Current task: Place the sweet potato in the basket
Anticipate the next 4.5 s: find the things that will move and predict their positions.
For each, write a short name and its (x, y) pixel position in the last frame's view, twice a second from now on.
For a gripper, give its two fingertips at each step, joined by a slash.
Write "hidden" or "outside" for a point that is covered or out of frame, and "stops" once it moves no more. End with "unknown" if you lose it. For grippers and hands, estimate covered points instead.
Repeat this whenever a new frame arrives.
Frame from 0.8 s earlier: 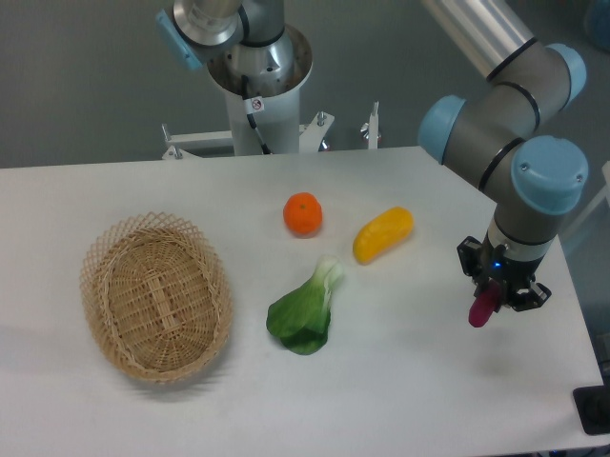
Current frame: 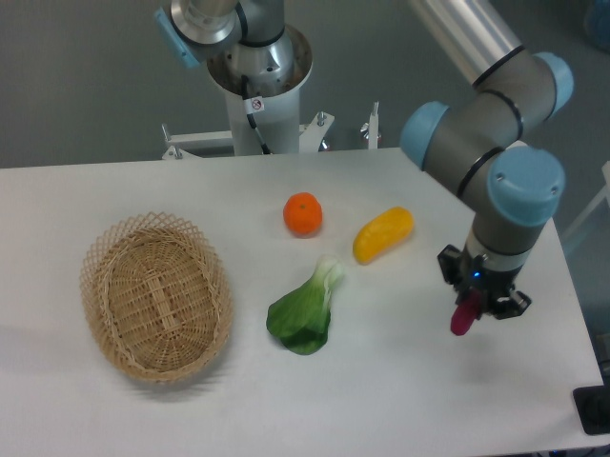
purple sweet potato: (467, 311) (398, 334) (308, 327) (229, 313) (180, 287) (169, 278) (174, 287) stops
gripper: (486, 311)/(470, 300) (414, 337)/(399, 325) (318, 343)/(307, 330) (226, 324)/(218, 310) (178, 293)/(171, 279) (167, 288)/(149, 254) (190, 307)/(166, 266) (281, 312)/(247, 273) (372, 322)/(331, 285) (464, 309)/(421, 271)

